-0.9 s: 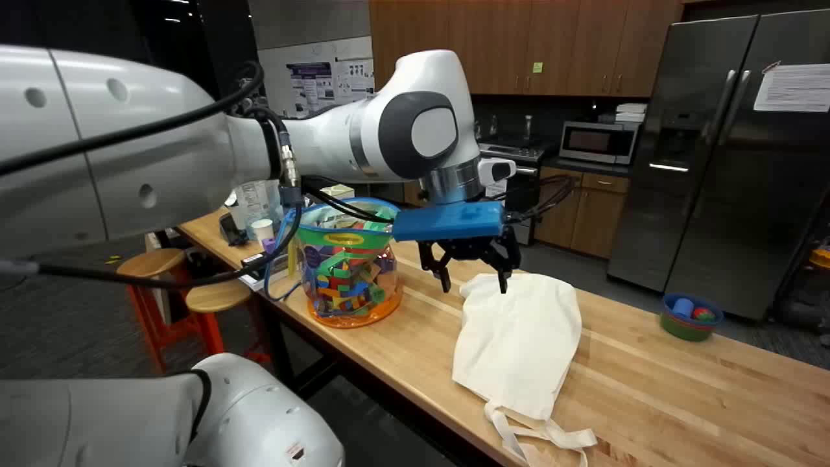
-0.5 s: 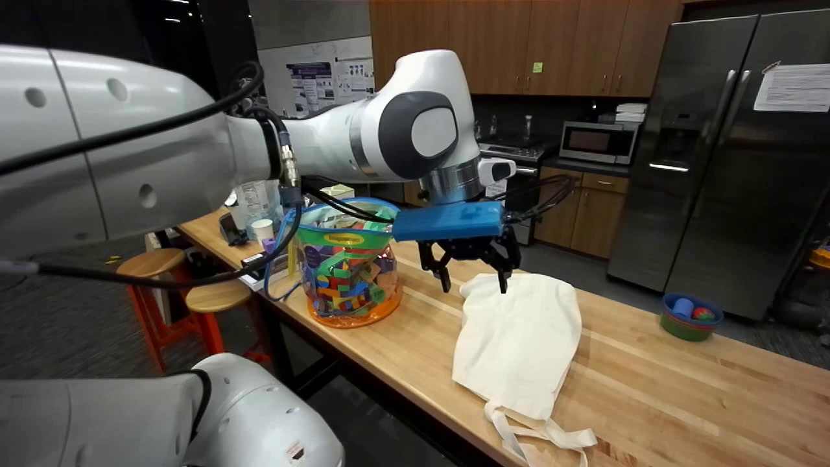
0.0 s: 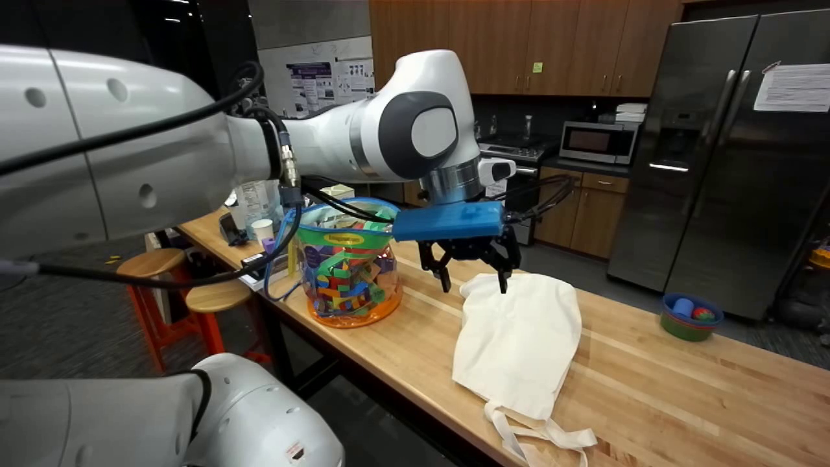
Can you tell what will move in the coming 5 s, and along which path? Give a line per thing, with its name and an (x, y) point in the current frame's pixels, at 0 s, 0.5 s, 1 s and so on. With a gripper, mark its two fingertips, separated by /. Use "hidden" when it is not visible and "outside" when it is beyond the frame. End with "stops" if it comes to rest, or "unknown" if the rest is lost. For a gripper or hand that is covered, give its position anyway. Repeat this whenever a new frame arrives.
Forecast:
gripper: (503, 291)/(451, 291) (503, 291)/(451, 291) (503, 291)/(451, 291) (502, 289)/(450, 289) (497, 286)/(449, 289) (501, 295)/(458, 301) (509, 308)/(468, 313) (518, 342)/(477, 344) (519, 346)/(477, 347) (512, 356)/(472, 355) (501, 367)/(478, 365)

